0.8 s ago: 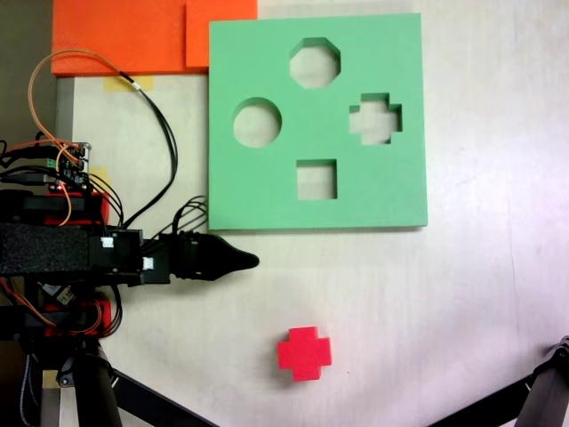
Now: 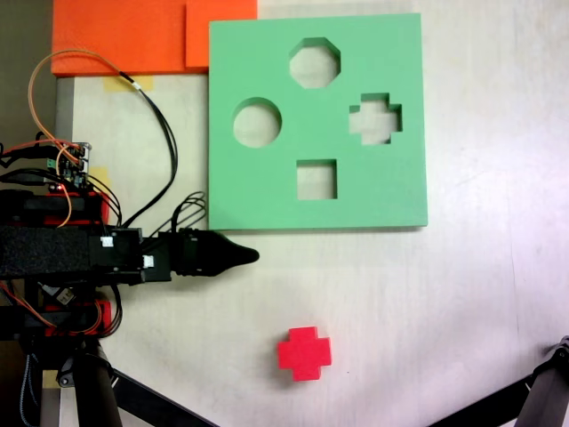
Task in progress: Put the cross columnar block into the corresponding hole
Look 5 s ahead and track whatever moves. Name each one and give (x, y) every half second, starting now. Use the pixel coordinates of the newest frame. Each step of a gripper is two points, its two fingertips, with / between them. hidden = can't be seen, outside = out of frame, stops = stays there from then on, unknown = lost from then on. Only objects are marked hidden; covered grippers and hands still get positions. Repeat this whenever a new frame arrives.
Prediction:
red cross-shaped block: (304, 353) (304, 353) (304, 353) (304, 353) (304, 353) (304, 352) (305, 351) (305, 350) (297, 358) (305, 296) (294, 195)
black robot gripper: (257, 254)/(259, 256) (229, 275)/(234, 297) (194, 289)/(201, 327) (228, 310)/(228, 366) (286, 334)/(282, 403) (291, 334)/(288, 392) (296, 334)/(294, 381) (300, 334)/(300, 371) (293, 338)/(292, 380) (292, 277)/(286, 320) (284, 176)/(280, 218)

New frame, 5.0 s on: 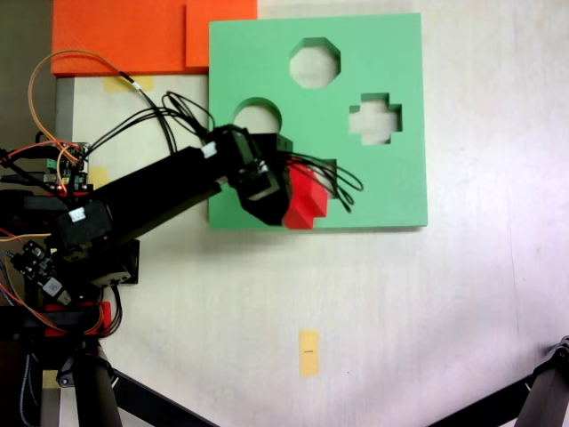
red cross-shaped block: (294, 195) (359, 127) (366, 119) (371, 112) (374, 112) stops
black robot gripper: (284, 176)/(280, 218) (345, 111)/(341, 151) (353, 102)/(350, 143) (360, 95)/(357, 136) (365, 94)/(362, 135) (370, 92)/(369, 143) (341, 86)/(353, 159) (272, 186)/(288, 249) (248, 260)/(256, 290) (259, 268)/(261, 271) (257, 267)/(259, 270)

